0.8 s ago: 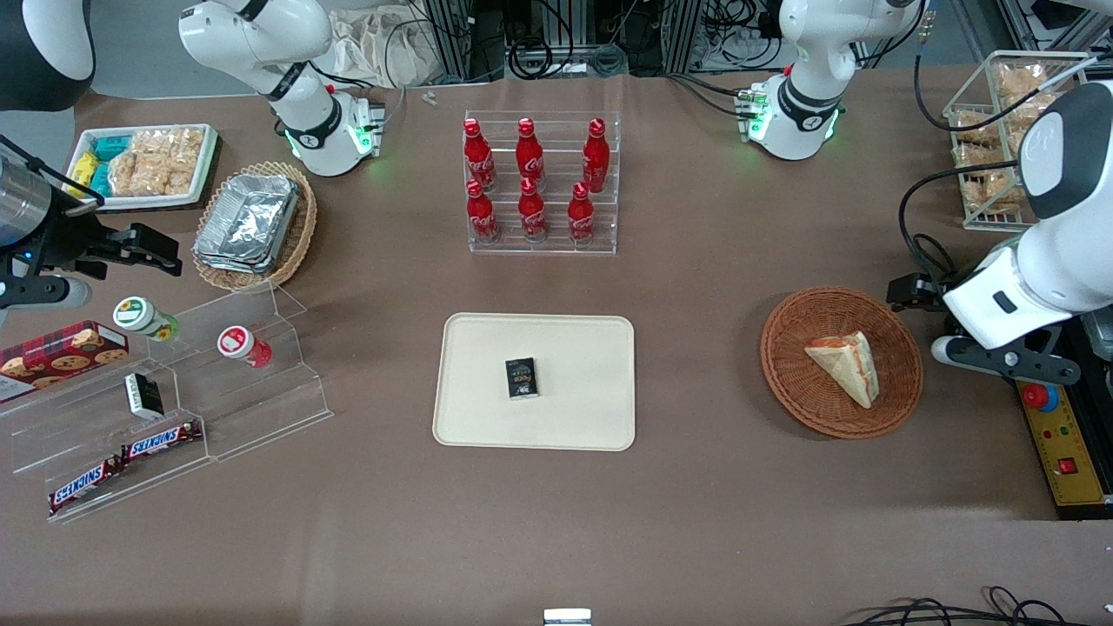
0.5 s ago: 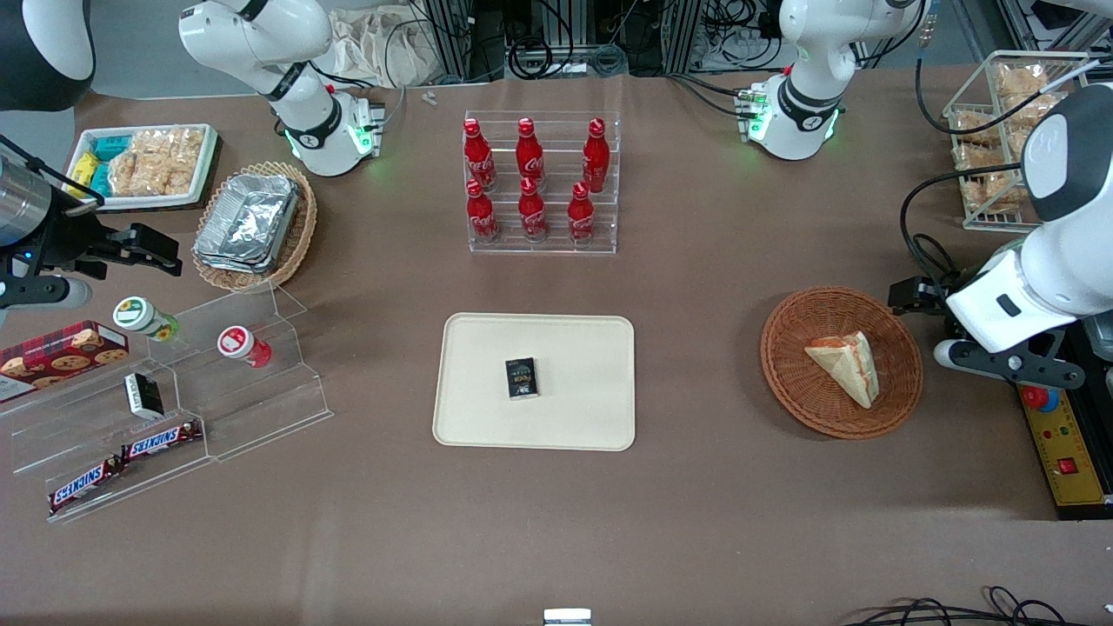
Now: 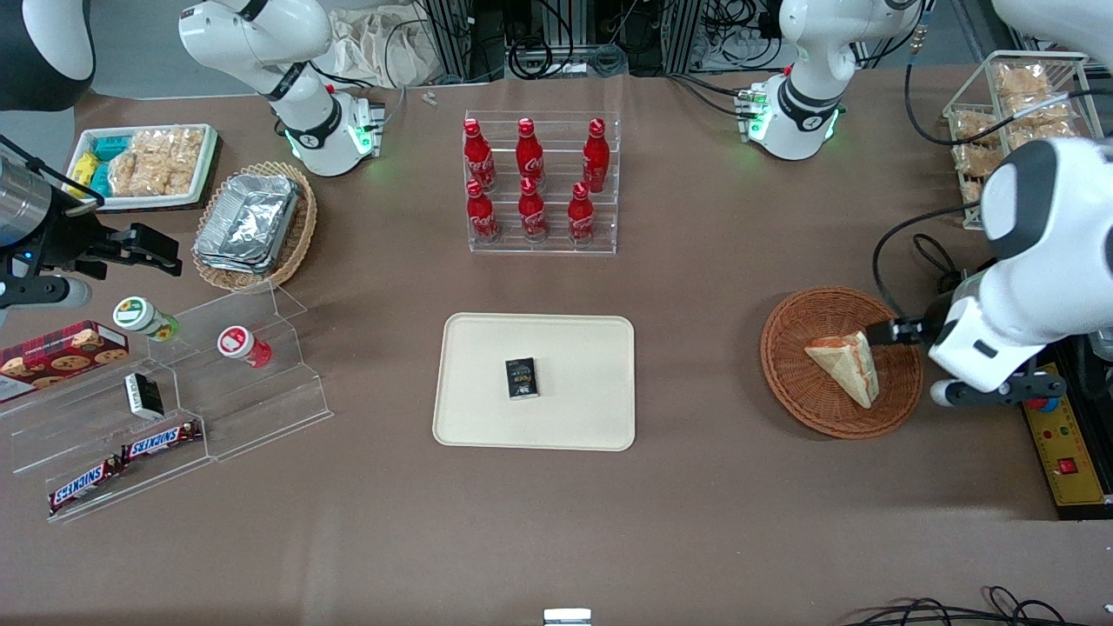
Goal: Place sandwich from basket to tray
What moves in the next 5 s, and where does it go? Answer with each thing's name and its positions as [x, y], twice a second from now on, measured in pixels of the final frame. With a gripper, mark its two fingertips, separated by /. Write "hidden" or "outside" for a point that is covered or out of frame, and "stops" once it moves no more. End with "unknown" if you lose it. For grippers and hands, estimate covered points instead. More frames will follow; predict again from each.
wrapped triangular sandwich: [847, 365] [847, 365] [847, 365] [847, 365] [849, 370] [874, 375] [847, 365] hidden hidden hidden hidden
gripper: [878, 346]/[941, 340] [859, 383]/[904, 359] [849, 376]/[884, 345] [840, 370]/[873, 339] [845, 369]/[858, 355] [872, 374]/[880, 366] [865, 355]/[876, 349] [710, 340]/[721, 339] [620, 362]/[630, 362] [617, 375]/[624, 375] [604, 378]/[635, 378]

